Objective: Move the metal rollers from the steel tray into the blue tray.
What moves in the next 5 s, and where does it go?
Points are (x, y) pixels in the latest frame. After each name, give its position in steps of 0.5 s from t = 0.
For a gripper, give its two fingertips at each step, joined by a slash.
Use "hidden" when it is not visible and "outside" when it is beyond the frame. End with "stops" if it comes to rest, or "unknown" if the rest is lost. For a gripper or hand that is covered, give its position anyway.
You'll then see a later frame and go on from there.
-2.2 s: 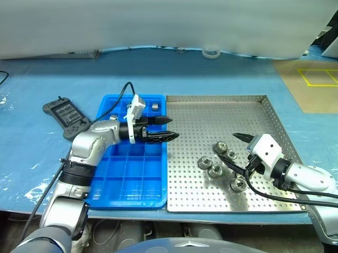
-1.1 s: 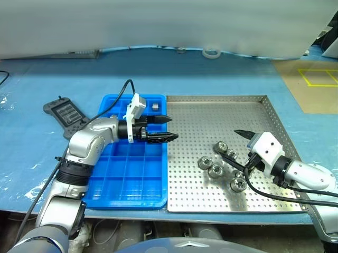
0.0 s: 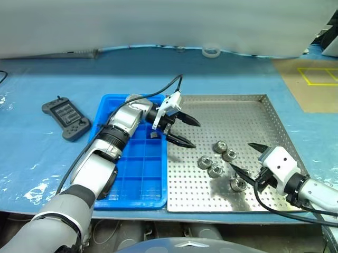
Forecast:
metal roller: (204, 163) (188, 159) (176, 156) (173, 151) (168, 138) (166, 119) (170, 104) (184, 97) (184, 94) (181, 87) (183, 88)
metal roller: (215, 171) (199, 164) (187, 159) (184, 153) (179, 139) (175, 116) (175, 97) (187, 87) (188, 83) (184, 76) (187, 75)
metal roller: (220, 148) (201, 141) (186, 138) (183, 137) (182, 137) (194, 139) (208, 142) (220, 145) stops
metal roller: (230, 155) (211, 147) (196, 143) (193, 142) (192, 142) (204, 145) (218, 149) (230, 153) stops
left gripper: (196, 147)/(201, 125) (198, 164)/(201, 143) (190, 171)/(192, 154) (190, 162)/(191, 149) (187, 147)/(186, 136) (185, 119)/(181, 112) (185, 92)/(180, 91) (196, 78)/(194, 81) (196, 76)/(194, 78) (191, 68)/(189, 71) (195, 67)/(192, 70)
right gripper: (229, 163)/(248, 143) (231, 172)/(252, 152) (234, 171)/(256, 152) (232, 165)/(255, 146) (229, 160)/(251, 142) (209, 138)/(228, 118) (188, 115)/(205, 95) (181, 104)/(198, 83) (181, 103)/(199, 82) (177, 100)/(196, 82) (177, 97)/(190, 85)

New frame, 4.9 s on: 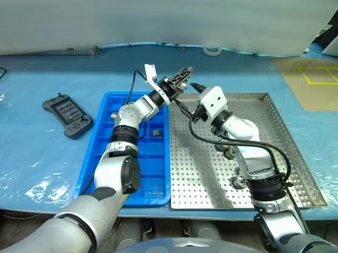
metal roller: (181, 87) (187, 91) (186, 94) (189, 94) (188, 93) (188, 92) (186, 89) (184, 89) (183, 89) stops
metal roller: (185, 75) (192, 78) (191, 83) (193, 82) (193, 81) (192, 80) (190, 78) (189, 78) (187, 77) stops
metal roller: (221, 145) (221, 145) (220, 144) (219, 143) (219, 143) (219, 143) (219, 143) (218, 143) (217, 142) (213, 141) (213, 141)
metal roller: (231, 153) (231, 153) (230, 152) (229, 151) (229, 151) (229, 151) (229, 151) (228, 151) (227, 150) (222, 148) (222, 148)
left gripper: (193, 66)/(190, 70) (201, 71)/(198, 74) (200, 75)/(196, 79) (203, 74)/(200, 78) (202, 73)/(200, 77) (201, 71)/(199, 75) (198, 69)/(196, 73) (196, 69)/(195, 73) (194, 69)/(193, 73) (191, 67)/(190, 71) (192, 68)/(190, 72)
right gripper: (174, 99)/(190, 83) (186, 95)/(193, 91) (190, 105)/(205, 91) (183, 103)/(201, 87) (184, 101)/(199, 86) (185, 99)/(198, 86) (184, 96)/(197, 83) (182, 96)/(195, 83) (181, 95)/(193, 82) (178, 90)/(183, 87) (178, 90)/(183, 87)

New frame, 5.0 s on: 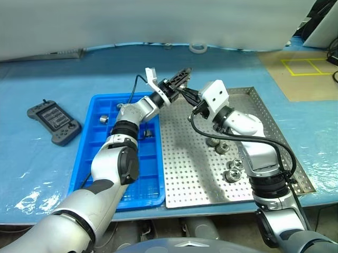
metal roller: (181, 87) (177, 89) (171, 89) (179, 91) (183, 93) (183, 93) (191, 98) (215, 110) (212, 114) (204, 116) (194, 116)
metal roller: (185, 76) (182, 77) (175, 77) (184, 81) (188, 82) (189, 82) (185, 82) (161, 80) (150, 103) (126, 123) (106, 134)
metal roller: (213, 141) (218, 142) (224, 144) (223, 144) (222, 144) (222, 144) (223, 145) (225, 145) (228, 147) (229, 148) (231, 150)
metal roller: (222, 148) (227, 150) (233, 153) (233, 153) (232, 152) (232, 152) (232, 152) (234, 153) (237, 155) (238, 156) (240, 158)
left gripper: (192, 68)/(190, 72) (189, 70)/(187, 74) (182, 70)/(180, 74) (191, 73)/(189, 76) (196, 74)/(194, 77) (197, 74)/(194, 78) (193, 75)/(190, 78) (168, 75)/(166, 76) (158, 106)/(156, 98) (135, 129)/(132, 117) (116, 138)/(111, 127)
right gripper: (178, 90)/(183, 87) (185, 93)/(190, 89) (190, 95)/(196, 89) (181, 98)/(190, 89) (181, 99)/(188, 91) (181, 99)/(188, 92) (189, 104)/(196, 96) (213, 116)/(220, 108) (210, 120)/(217, 113) (202, 122)/(209, 115) (192, 122)/(198, 115)

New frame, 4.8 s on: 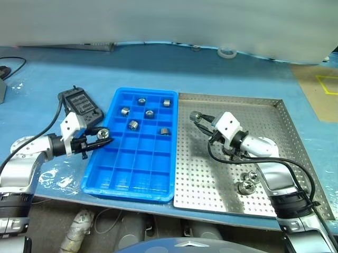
metal roller: (196, 116) (191, 115) (191, 114) (189, 111) (190, 108) (191, 105) (193, 105) (191, 106) (187, 101) (150, 109) (117, 130)
metal roller: (103, 134) (111, 132) (118, 138) (121, 138) hidden hidden hidden hidden hidden (114, 140) (119, 137)
metal roller: (229, 149) (233, 152) (233, 152) (235, 153) (232, 151) (229, 149) (229, 149) (229, 149) (229, 149) (229, 149) (234, 152)
metal roller: (238, 157) (242, 161) (242, 161) (244, 162) (241, 159) (238, 158) (238, 158) (238, 158) (238, 158) (238, 158) (242, 161)
left gripper: (113, 139)/(108, 128) (121, 136)/(115, 126) (133, 137)/(123, 121) (159, 120)/(149, 107) (186, 114)/(176, 104) (203, 110)/(194, 103) (200, 106)/(194, 102) (197, 107)/(192, 103) (194, 103)/(189, 99) (156, 111)/(151, 105) (124, 132)/(119, 125)
right gripper: (194, 122)/(200, 115) (189, 121)/(195, 114) (189, 120)/(195, 113) (188, 117)/(194, 109) (190, 116)/(194, 106) (192, 115)/(196, 104) (192, 113)/(197, 104) (189, 113)/(195, 104) (182, 112)/(192, 100) (184, 113)/(193, 101) (176, 117)/(182, 104)

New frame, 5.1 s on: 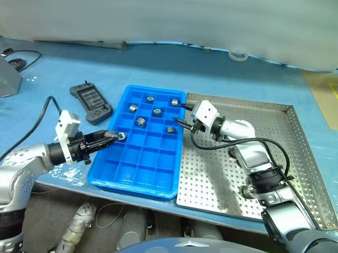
metal roller: (111, 135) (104, 159) (115, 169) hidden hidden hidden hidden hidden hidden hidden hidden
metal roller: (121, 137) (129, 134) (129, 134) hidden hidden hidden hidden hidden hidden hidden hidden
metal roller: (235, 153) hidden hidden hidden (224, 146) (224, 146) (224, 146) (219, 146) (216, 144) (217, 140) (217, 140)
metal roller: (243, 162) hidden hidden hidden (233, 153) (234, 153) (235, 153) (228, 153) (223, 152) (222, 149) (220, 149)
left gripper: (118, 138)/(113, 131) (111, 161)/(106, 154) (120, 164)/(111, 153) (147, 152)/(141, 142) (175, 140)/(170, 130) (181, 140)/(177, 129) (181, 141)/(178, 130) (182, 140)/(179, 129) (190, 135)/(186, 125) (203, 127)/(198, 119) (203, 125)/(198, 117)
right gripper: (173, 119)/(178, 104) (161, 119)/(166, 104) (161, 119)/(166, 104) (186, 131)/(193, 118) (210, 143)/(220, 132) (219, 148)/(230, 138) (224, 151)/(235, 142) (220, 152)/(228, 146) (217, 145)/(222, 140) (215, 134)/(219, 129) (215, 139)/(219, 134)

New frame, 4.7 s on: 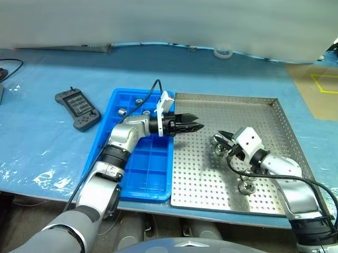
left gripper: (204, 125)/(199, 118) (202, 125)/(196, 117) (200, 125)/(194, 117) (198, 124)/(192, 117) stops
right gripper: (213, 136)/(218, 131) (216, 141)/(220, 137) (218, 146)/(222, 143) (219, 149)/(225, 143) (217, 148)/(228, 138) (215, 149)/(228, 140) (216, 151)/(232, 141) (218, 153)/(237, 142) (220, 152)/(237, 141) (218, 149)/(232, 140) (215, 149)/(228, 141)

